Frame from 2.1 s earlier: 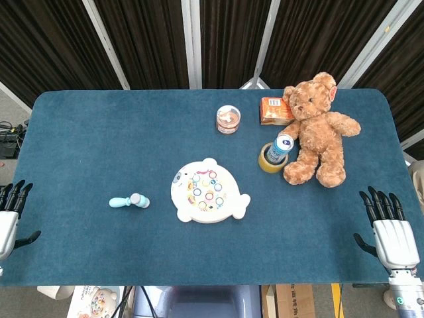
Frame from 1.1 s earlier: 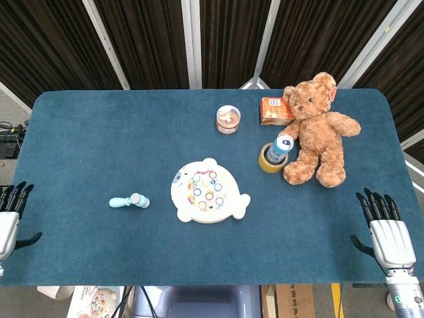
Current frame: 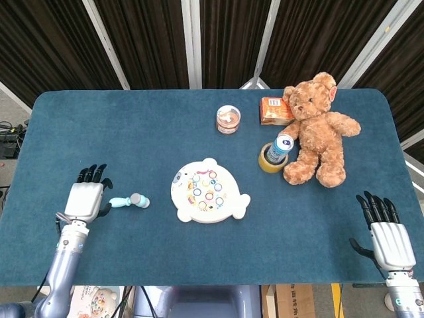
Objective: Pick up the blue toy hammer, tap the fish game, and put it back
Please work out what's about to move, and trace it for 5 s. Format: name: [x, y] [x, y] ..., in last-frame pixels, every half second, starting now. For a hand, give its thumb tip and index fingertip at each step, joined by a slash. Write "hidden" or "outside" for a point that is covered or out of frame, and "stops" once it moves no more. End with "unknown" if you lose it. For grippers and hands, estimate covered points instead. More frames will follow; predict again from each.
light blue toy hammer: [131, 201] [131, 201] [131, 201] [131, 201] [131, 200] [131, 198] [134, 190] [142, 172] [162, 159] [182, 161] [187, 165]
left robot hand: [110, 205]/[111, 186] [123, 205]/[123, 190] [129, 204]/[128, 192] [131, 204]/[130, 193] [132, 204]/[132, 191] [132, 202]/[133, 189] [135, 195]/[136, 182] [143, 179]/[145, 164] [163, 167]/[166, 151] [183, 170]/[188, 153] [187, 173]/[192, 157]

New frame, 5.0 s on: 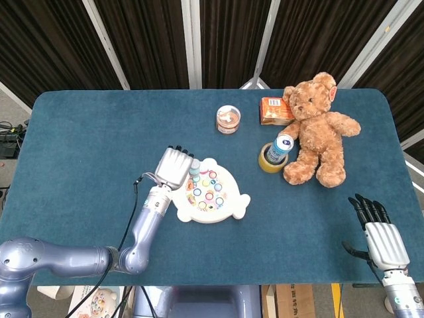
light blue toy hammer: [187, 165] [185, 169] [188, 168] [194, 167] [198, 169] [199, 172] [198, 170] [175, 166] [130, 172] [117, 182] [121, 188]
left robot hand: [187, 173]/[192, 157] [185, 177]/[192, 161] [188, 176]/[194, 160] [196, 174]/[202, 158] [200, 177]/[207, 161] [201, 180]/[208, 164] [200, 178]/[207, 161] [176, 173]/[181, 157] [131, 177]/[134, 161] [119, 187]/[121, 172] [122, 192]/[125, 178]

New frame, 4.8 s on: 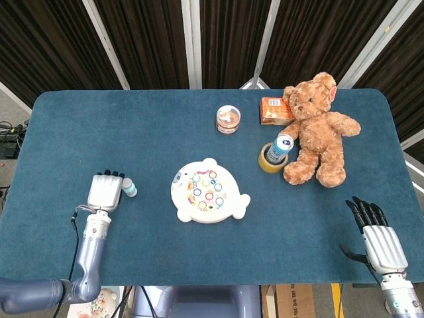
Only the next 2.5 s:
left robot hand: [121, 191]/[123, 176] [124, 194]/[127, 180] [124, 195]/[127, 180] [124, 197]/[126, 179] [121, 203]/[125, 170] [96, 211]/[98, 167]

